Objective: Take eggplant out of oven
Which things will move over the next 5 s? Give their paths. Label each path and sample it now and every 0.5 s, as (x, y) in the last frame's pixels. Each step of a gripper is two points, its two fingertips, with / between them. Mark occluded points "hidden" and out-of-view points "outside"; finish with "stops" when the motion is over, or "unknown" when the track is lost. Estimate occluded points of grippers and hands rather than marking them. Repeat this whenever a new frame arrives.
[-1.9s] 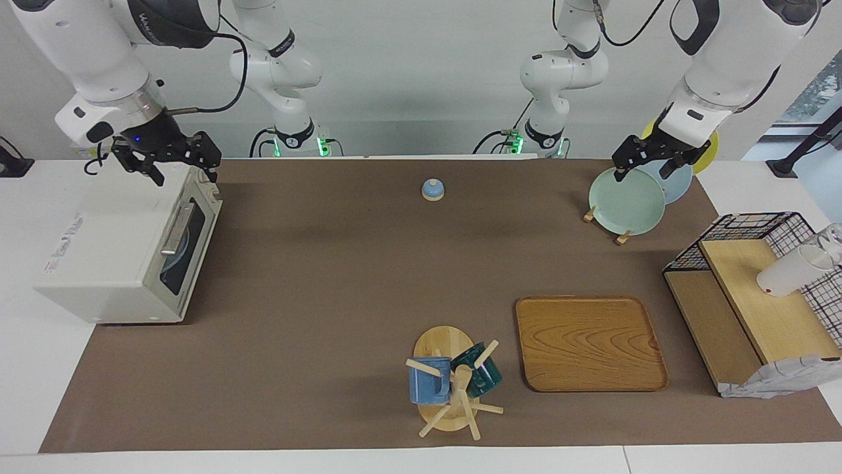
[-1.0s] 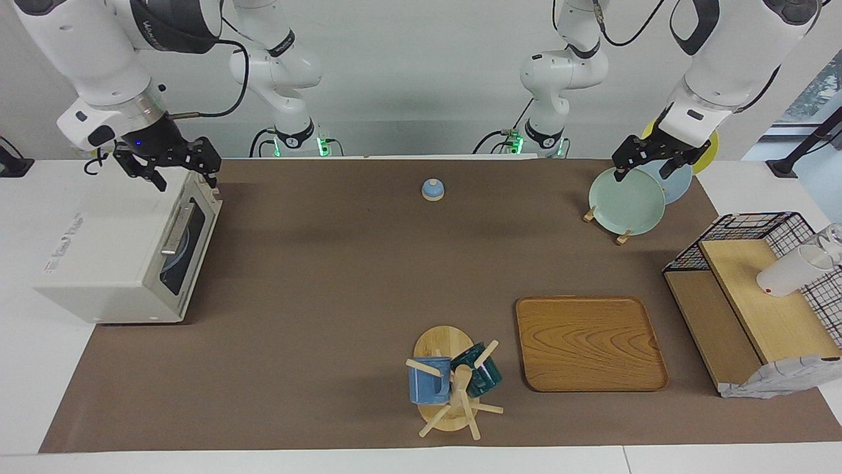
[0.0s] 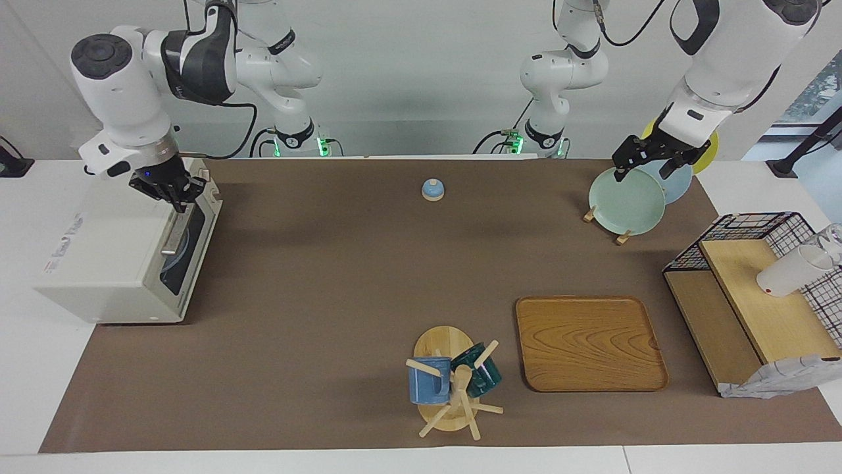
oven door with glass window: (183, 248) (183, 248) (183, 248) (184, 248) (194, 249) (210, 253) (221, 258) (226, 263) stops
dark purple eggplant: hidden hidden hidden hidden (166, 242) (171, 242) (178, 242) (187, 244) stops
robot's right gripper: (181, 209)/(181, 209) (179, 217)/(179, 217) (184, 224)/(184, 224) (187, 225)/(188, 225) (209, 231)/(210, 231) (244, 247)/(244, 247) (262, 263)/(262, 263) (270, 270)/(271, 270) (259, 264)/(273, 266) (237, 252)/(251, 255) (218, 248)/(233, 251)

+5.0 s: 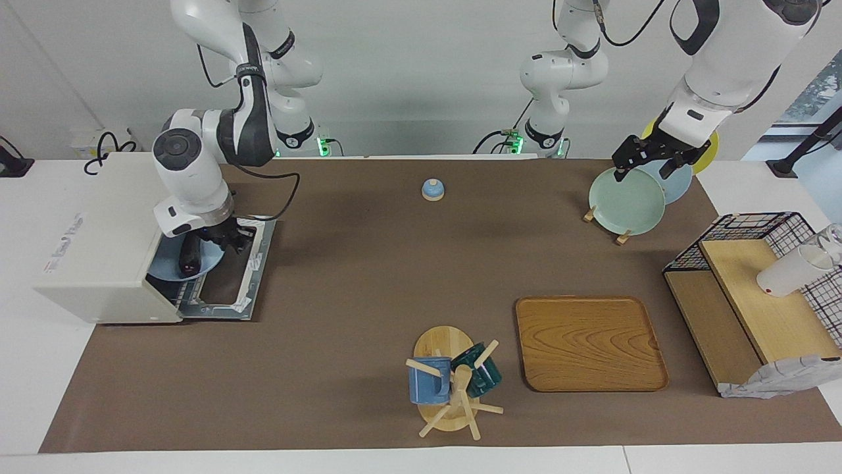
light blue plate: (184, 249) (184, 249) (183, 251) (199, 250) (249, 243) (324, 239) (369, 245) (400, 258) (428, 258) (439, 256) (439, 256)
dark purple eggplant: (192, 245) (192, 245) (191, 247) (204, 245) (255, 238) (327, 235) (371, 241) (383, 254) (406, 252) (426, 248) (430, 248)
robot's right gripper: (218, 247)/(233, 251) (213, 251)/(227, 253) (220, 253)/(224, 254) (239, 242)/(240, 242) (291, 234)/(292, 235) (368, 228)/(369, 228) (411, 242)/(412, 242) (440, 254)/(441, 254) (456, 252)/(456, 252) (471, 255)/(472, 255) (445, 250)/(461, 250)

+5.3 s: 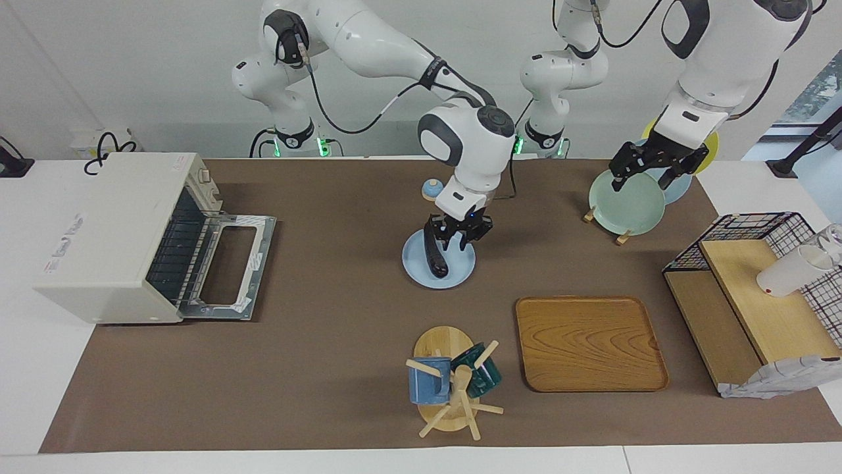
oven door with glass window: (229, 266) (229, 266) (229, 266) (229, 266) (229, 266) (228, 263) (196, 249) (183, 248) stops
dark purple eggplant: (433, 249) (433, 249) (433, 249) (433, 249) (436, 252) (461, 260) (553, 294) (586, 325) (595, 334) (595, 337) (589, 338)
robot's left gripper: (603, 197)/(645, 195) (509, 228)/(550, 230) (436, 254)/(471, 253) (420, 260)/(453, 258) (428, 262)/(442, 261) (452, 269)/(466, 267) (549, 303)/(562, 300) (581, 333)/(594, 332) (589, 342)/(602, 341) (587, 344)/(608, 343) (584, 336)/(623, 335)
robot's right gripper: (419, 242)/(423, 242) (346, 257)/(346, 257) (303, 268)/(303, 268) (279, 276)/(279, 276) (271, 274)/(271, 274) (262, 269)/(262, 269) (222, 241)/(222, 241) (187, 221)/(187, 221) (201, 199)/(225, 197) (177, 184)/(225, 182) (175, 192)/(224, 190)

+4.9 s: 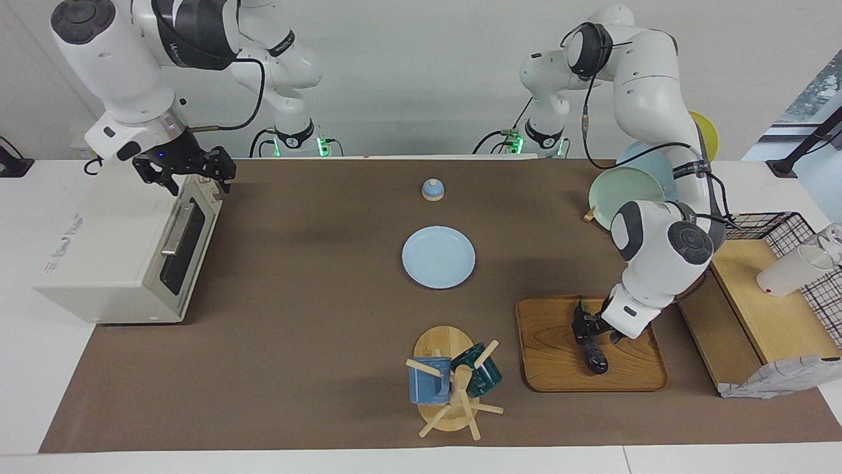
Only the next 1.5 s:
robot's left gripper: (581, 338)/(619, 336) (603, 294)/(645, 293) (619, 221)/(663, 218) (607, 189)/(648, 184)

